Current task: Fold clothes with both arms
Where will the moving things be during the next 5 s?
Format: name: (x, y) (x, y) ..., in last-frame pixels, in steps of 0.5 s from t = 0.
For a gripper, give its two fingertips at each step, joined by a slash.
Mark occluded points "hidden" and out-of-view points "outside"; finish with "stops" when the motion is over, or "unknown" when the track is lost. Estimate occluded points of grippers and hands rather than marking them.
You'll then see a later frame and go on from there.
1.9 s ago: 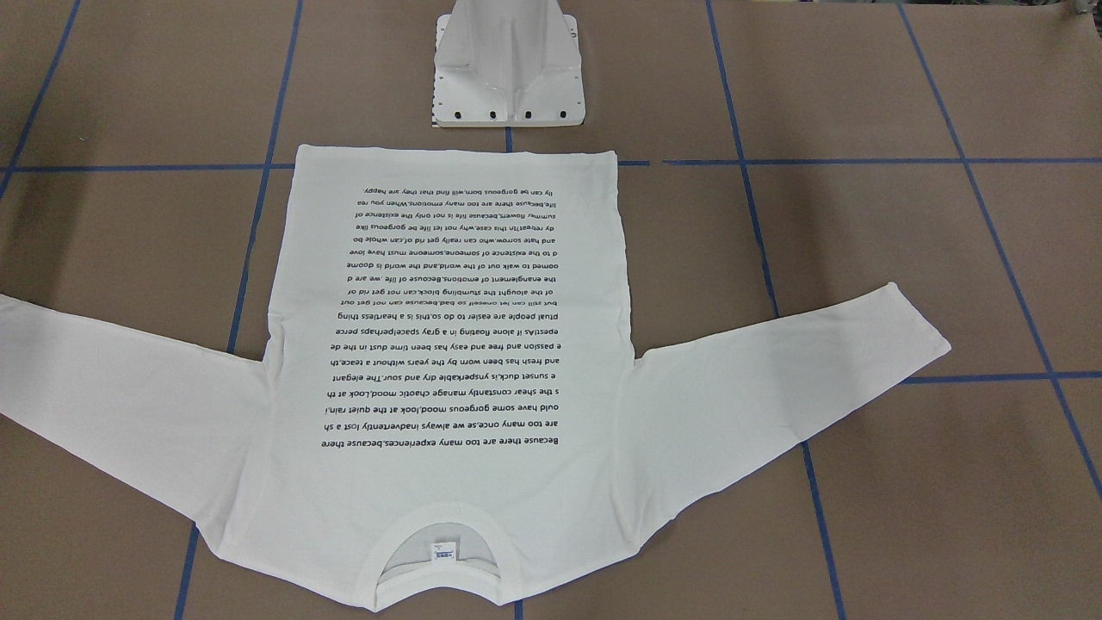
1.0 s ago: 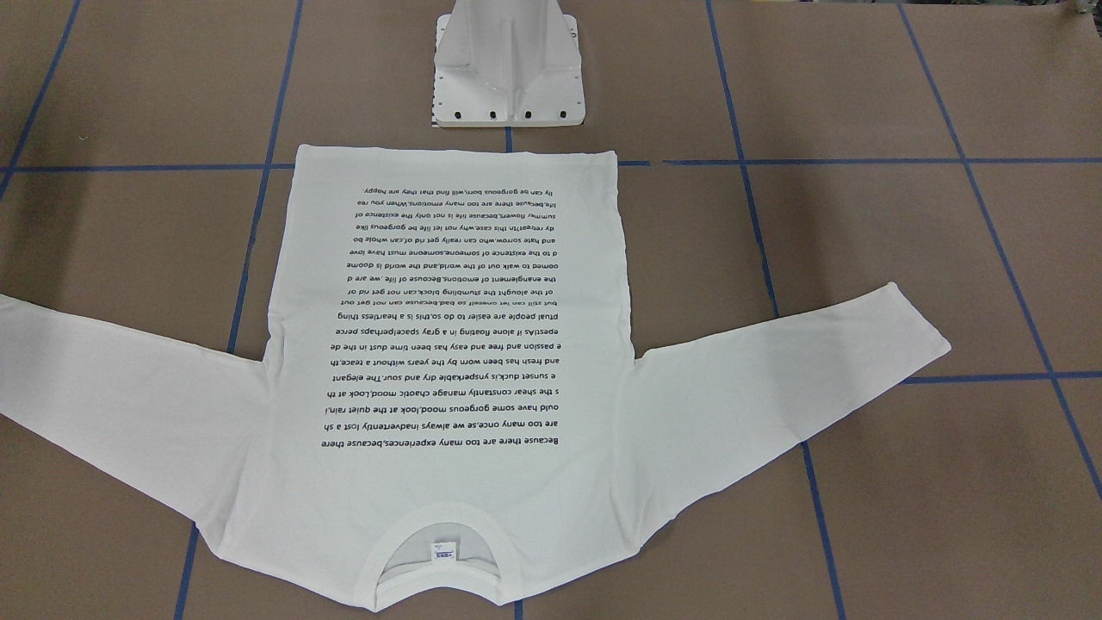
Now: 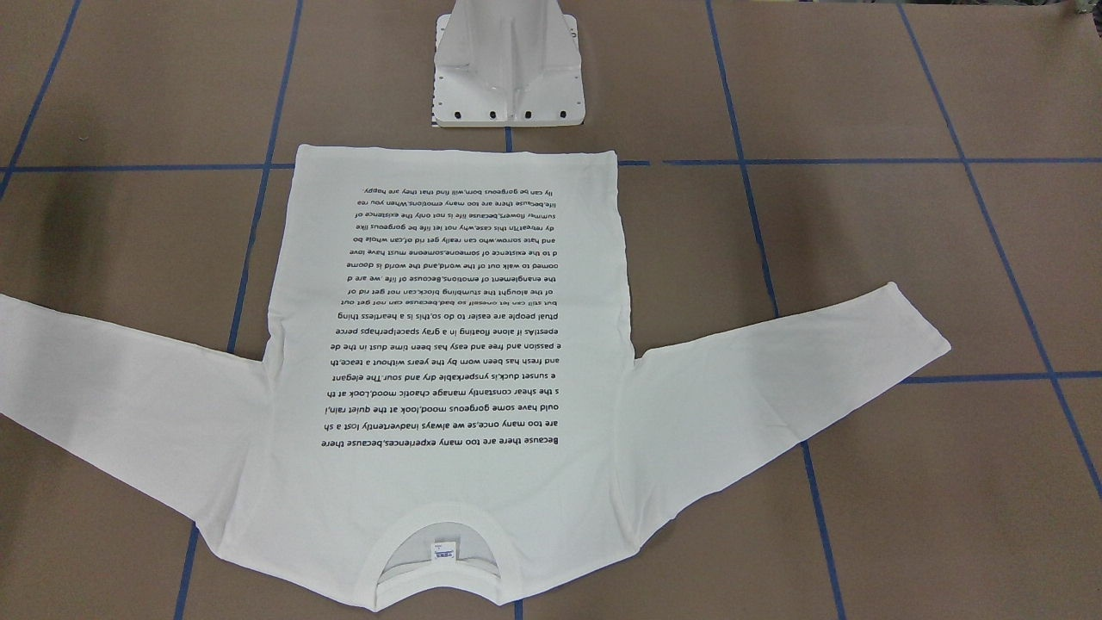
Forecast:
white long-sleeve shirt with printed text: (453, 382) (453, 382) (453, 382) (453, 382) (453, 382) (453, 382) (453, 382) (457, 382) (470, 383) (482, 384) (495, 383)
robot's right gripper: outside outside outside outside outside outside outside outside (23, 334)/(22, 334) (194, 336)/(194, 336) (388, 337)/(388, 337)

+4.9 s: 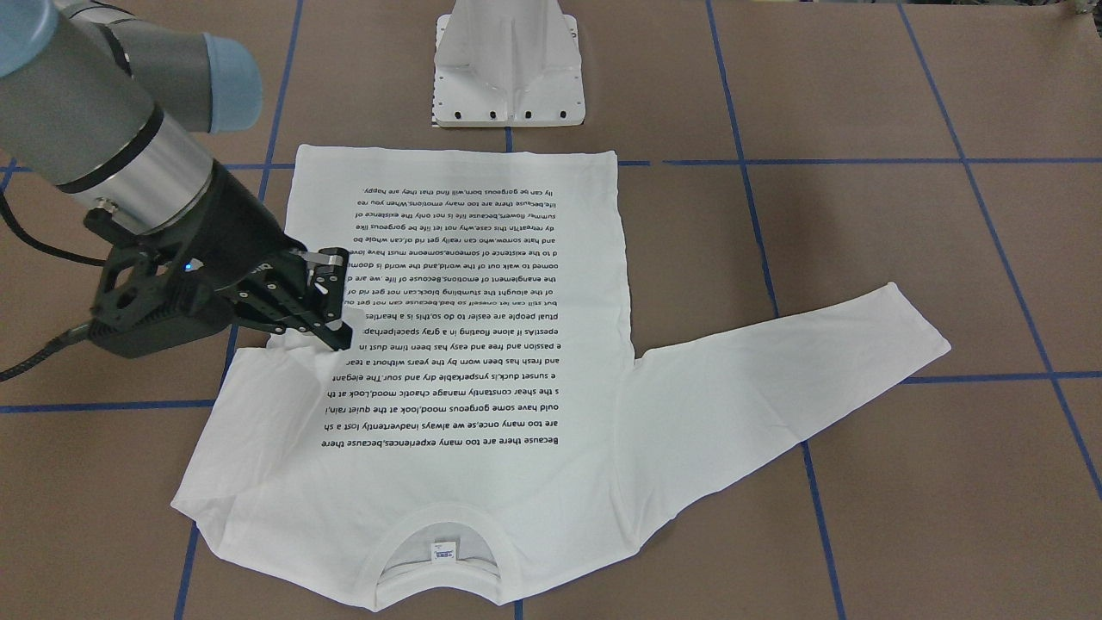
robot's left gripper: outside outside outside outside outside outside outside/(1043, 294) (1005, 299)/(952, 304) (978, 316)/(923, 321) (972, 316)/(918, 321) (957, 315)/(903, 318)
robot's right gripper: (346, 341)/(346, 341) (525, 293)/(524, 293) (580, 346)/(580, 346) (642, 366)/(638, 367) (681, 351)/(636, 366) (619, 358)/(548, 374) (491, 386)/(416, 393) (381, 415)/(304, 420) (363, 414)/(286, 420) (363, 403)/(285, 410) (359, 395)/(281, 403)

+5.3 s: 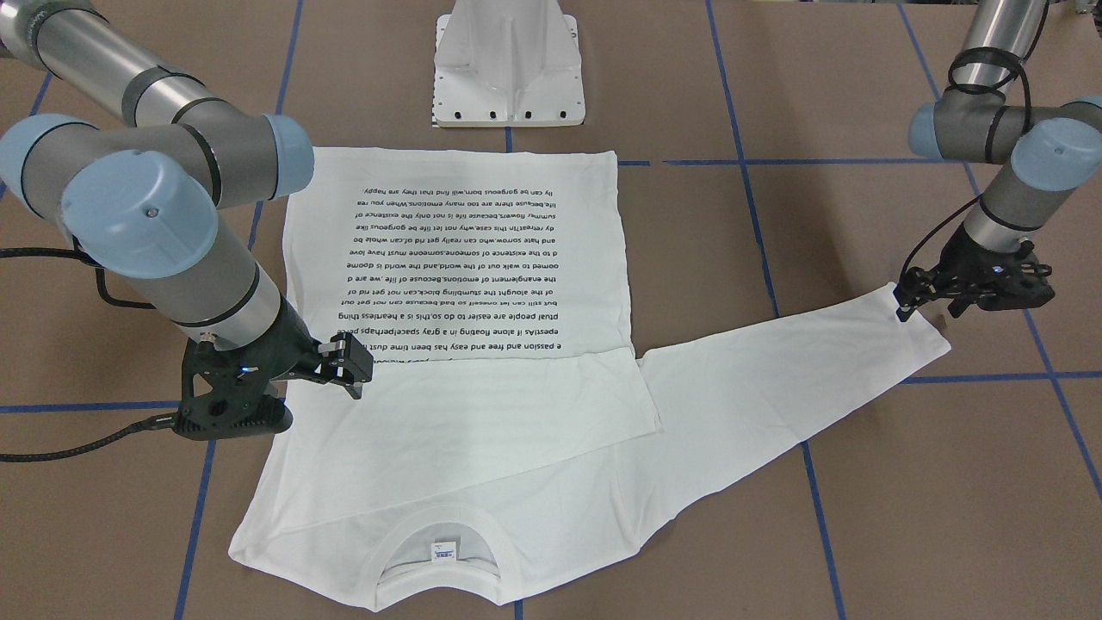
white long-sleeve shirt with printed text: (508, 381) (508, 381) (509, 381) (509, 381) (504, 381) (493, 380) (469, 376) (459, 375) (454, 374) stops
robot's left gripper: (952, 316)/(900, 319) (941, 317)/(898, 320) (929, 320)/(902, 322) (903, 316)/(899, 316) (869, 300)/(868, 300) (778, 312)/(776, 312) (601, 270)/(600, 270) (431, 189)/(428, 189) (386, 232)/(384, 233) (339, 282)/(337, 282) (332, 281)/(330, 281)
robot's right gripper: (357, 392)/(280, 399) (356, 391)/(279, 399) (355, 392)/(277, 400) (352, 393)/(274, 401) (312, 392)/(234, 397) (248, 355)/(173, 358) (188, 312)/(115, 315) (159, 291)/(88, 293) stops

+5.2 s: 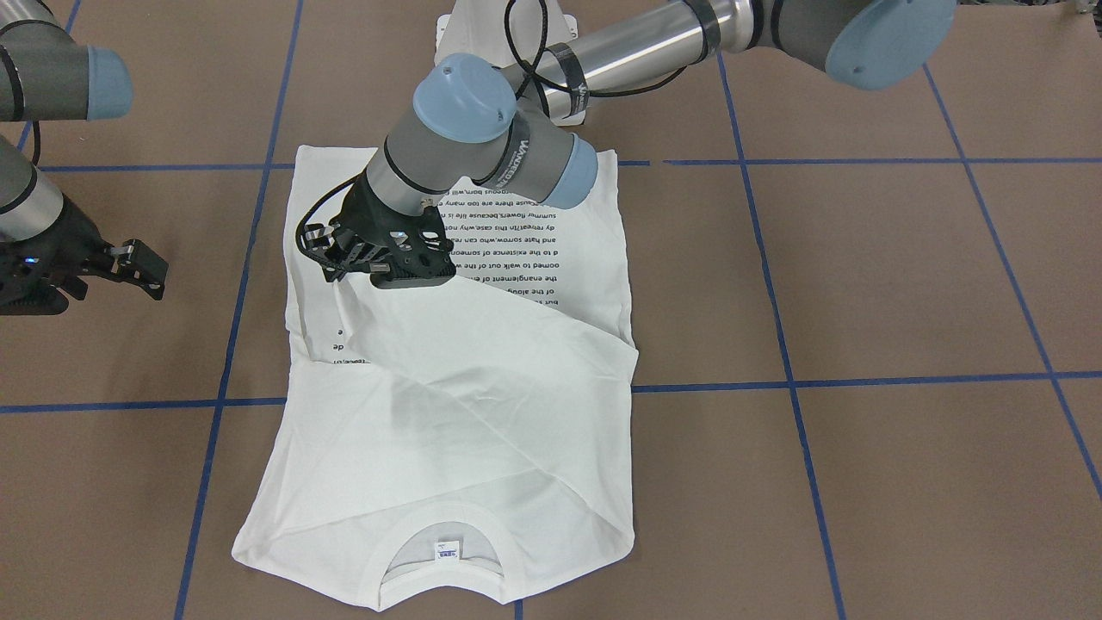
robot's left gripper: (330, 276)/(328, 276) (335, 264)/(333, 264) (343, 259)/(335, 259) (388, 236)/(338, 231) (469, 211)/(410, 204) (563, 173)/(506, 165) (612, 159)/(556, 148) stops
robot's right gripper: (161, 294)/(89, 295) (164, 292)/(94, 293) (168, 291)/(97, 292) (180, 292)/(109, 294) (233, 265)/(169, 267) (308, 211)/(253, 211) (328, 169)/(277, 169) (325, 159)/(276, 158) (322, 156)/(281, 155) (324, 158)/(283, 156) (325, 159)/(292, 158)

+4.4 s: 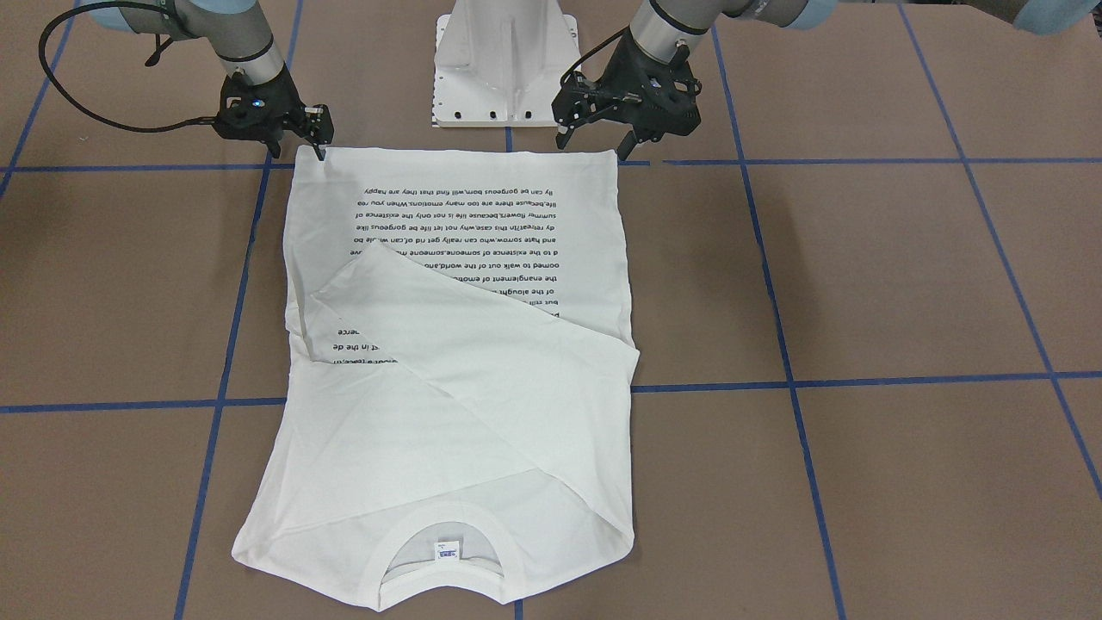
robot's left gripper: (617, 159)/(560, 147) (616, 158)/(560, 147) (617, 159)/(560, 148) (617, 161)/(561, 150) (627, 158)/(573, 153) (623, 138)/(574, 140) (629, 151)/(586, 157) (628, 160)/(591, 166) (623, 162)/(595, 166) (613, 166)/(602, 167) (600, 157)/(599, 158)
robot's right gripper: (322, 158)/(281, 156) (327, 159)/(290, 157) (318, 157)/(300, 156) stops

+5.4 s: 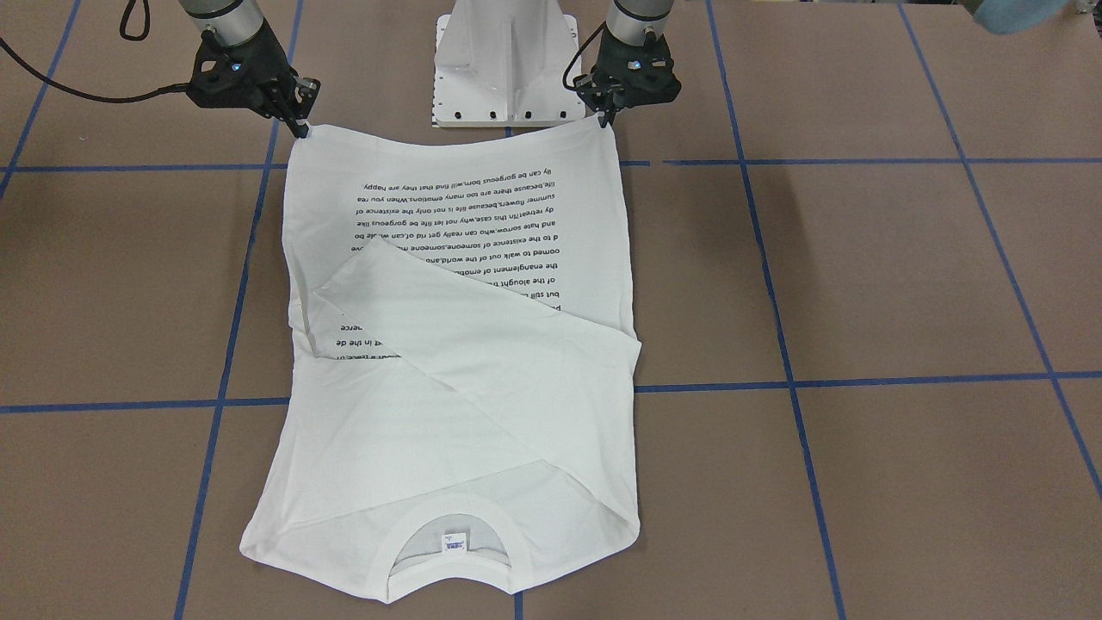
white long-sleeve shirt with printed text: (455, 360) (469, 314) (482, 274) (484, 294) (487, 313) (487, 336) (487, 355) (486, 360) (486, 365) stops
robot's left gripper: (606, 119)/(604, 119) (614, 60)/(612, 61) (614, 36)/(613, 36) (618, 60)/(617, 60) (637, 111)/(635, 111) (672, 175)/(670, 175) (667, 233)/(665, 234) (684, 316)/(682, 316) (688, 366)/(686, 366) (698, 392)/(696, 393) (706, 402)/(704, 402)
robot's right gripper: (306, 128)/(305, 128) (311, 71)/(310, 71) (309, 61)/(308, 61) (316, 96)/(315, 96) (319, 158)/(318, 158) (317, 228)/(316, 229) (313, 298)/(312, 298) (299, 348)/(298, 348) (282, 370)/(280, 370) (266, 386)/(265, 386) (270, 396)/(269, 396)

